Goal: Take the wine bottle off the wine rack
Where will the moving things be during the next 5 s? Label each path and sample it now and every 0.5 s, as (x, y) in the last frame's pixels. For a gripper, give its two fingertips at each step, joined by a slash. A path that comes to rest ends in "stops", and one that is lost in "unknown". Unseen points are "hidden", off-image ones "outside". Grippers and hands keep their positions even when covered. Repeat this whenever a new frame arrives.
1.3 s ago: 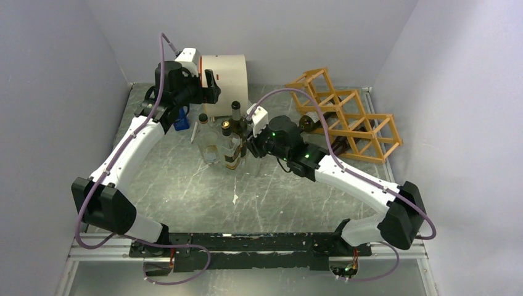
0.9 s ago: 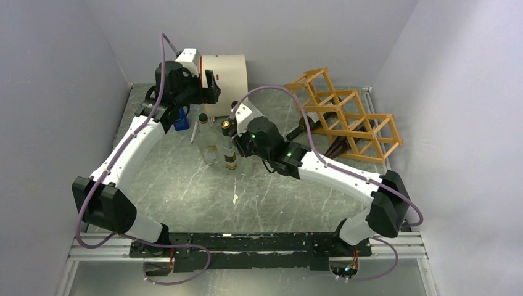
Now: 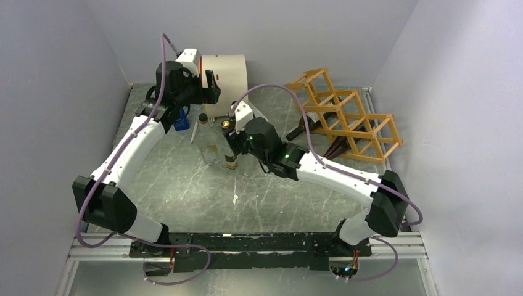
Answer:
dark green wine bottle with white label: (316, 120) (316, 120) (316, 120) (316, 120) (316, 120) (316, 120) (316, 120) (316, 121) (313, 122) (310, 123) (303, 131)
robot's right gripper: (228, 138)/(242, 128) (233, 134)/(252, 114) (277, 129)/(298, 108) (302, 138)/(320, 120) (302, 144)/(316, 126) (298, 141)/(304, 121) (298, 135)/(299, 119) (296, 135)/(295, 123) (295, 135)/(293, 129) (290, 143)/(288, 138) (285, 153)/(284, 148)

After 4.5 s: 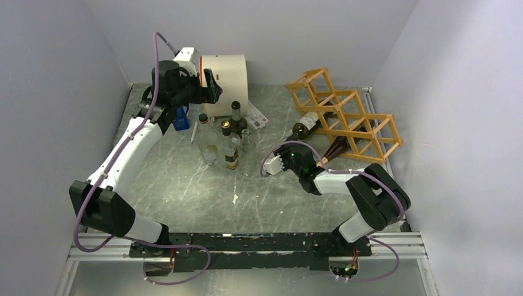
dark green wine bottle with white label: (310, 123) (303, 131) (289, 143) (279, 151) (273, 147) (266, 141) (259, 136) stops
robot's left gripper: (200, 88)/(222, 90) (200, 88)/(222, 90) (201, 88)/(222, 90) (201, 89)/(222, 91) (202, 90)/(223, 92) (202, 90)/(223, 92) (202, 90)/(223, 92) (202, 90)/(223, 92) (202, 90)/(223, 92) (200, 89)/(221, 90) (143, 62)/(176, 67)
robot's right gripper: (290, 143)/(289, 138) (285, 153)/(284, 148) (278, 168)/(277, 163) (274, 168)/(274, 161) (283, 142)/(288, 136) (265, 119)/(272, 116) (258, 117)/(264, 114) (251, 118)/(263, 111) (266, 125)/(286, 108) (291, 131)/(317, 117) (351, 107)/(383, 111)

